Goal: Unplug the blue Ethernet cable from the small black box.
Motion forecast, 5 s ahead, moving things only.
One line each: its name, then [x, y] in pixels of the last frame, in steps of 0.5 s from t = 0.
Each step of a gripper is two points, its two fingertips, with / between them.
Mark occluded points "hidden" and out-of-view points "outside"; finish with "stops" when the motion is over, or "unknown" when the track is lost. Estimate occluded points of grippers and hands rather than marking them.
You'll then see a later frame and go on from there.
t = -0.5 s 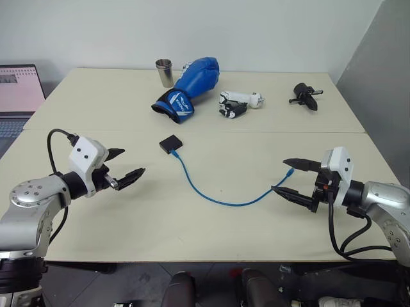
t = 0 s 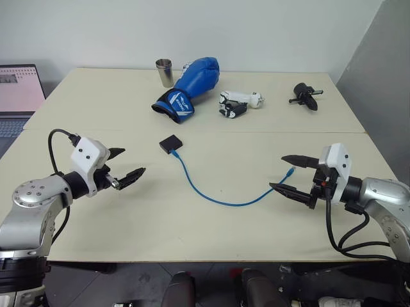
small black box: [171, 144] [171, 144] [172, 143] [170, 144] [170, 145] [190, 157] [208, 166] [212, 170] [206, 169] [198, 169] [196, 167]
blue Ethernet cable: [224, 203] [224, 203] [225, 203] [224, 203] [234, 197] [263, 199] [283, 203] [291, 203] [290, 199] [287, 194] [284, 192]
left gripper: [126, 150]/[146, 168] [126, 154]/[143, 175] [127, 159]/[140, 182] [139, 164]/[149, 189] [145, 166]/[155, 191] [157, 171]/[164, 197] [165, 176]/[170, 202] [172, 177]/[177, 200] [180, 174]/[185, 189] [190, 169]/[194, 178] [197, 168]/[200, 175]
right gripper: [281, 158]/[269, 184] [237, 163]/[225, 183] [194, 168]/[180, 182] [188, 171]/[178, 182] [193, 171]/[191, 173] [216, 172]/[212, 178] [226, 173]/[221, 182] [225, 174]/[221, 184] [218, 171]/[216, 179] [210, 171]/[210, 176] [208, 168]/[208, 175]

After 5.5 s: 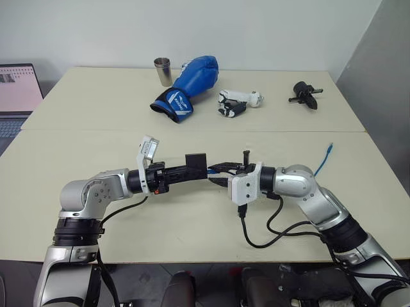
small black box: [197, 166] [198, 170] [200, 171] [200, 171] [200, 170] [200, 171] [198, 174] [192, 163] [185, 153] [159, 138] [133, 147]
blue Ethernet cable: [283, 192] [283, 195] [284, 197] [284, 197] [283, 197] [282, 200] [282, 206] [295, 201] [308, 196] [314, 191] [315, 193]
left gripper: [202, 169]/[204, 175] [202, 173]/[204, 178] [204, 173]/[205, 179] [204, 173]/[205, 179] [204, 173]/[205, 179] [204, 174]/[205, 180] [202, 177]/[203, 183] [195, 165]/[197, 171] [188, 154]/[191, 159] [161, 137]/[165, 142] [131, 145]/[140, 150]
right gripper: [208, 168]/[208, 179] [215, 167]/[212, 189] [218, 172]/[211, 186] [216, 173]/[210, 184] [213, 173]/[209, 183] [211, 175]/[209, 182] [210, 180]/[208, 184] [234, 160]/[226, 167] [257, 140]/[244, 149] [248, 136]/[234, 152] [220, 150]/[209, 173]

